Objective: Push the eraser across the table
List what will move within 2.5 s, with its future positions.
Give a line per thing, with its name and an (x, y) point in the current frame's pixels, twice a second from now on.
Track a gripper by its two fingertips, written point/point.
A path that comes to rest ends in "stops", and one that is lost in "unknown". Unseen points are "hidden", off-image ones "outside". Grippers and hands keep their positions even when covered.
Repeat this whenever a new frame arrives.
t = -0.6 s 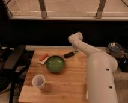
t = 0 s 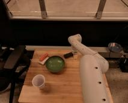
black eraser: (69, 55) (69, 55) (67, 54) (65, 52) hidden hidden
robot's right gripper: (75, 59)/(75, 59) (75, 59)/(75, 58) (70, 57)/(70, 57) (65, 55)/(65, 54) (65, 54)/(65, 54) (66, 50)/(66, 49)

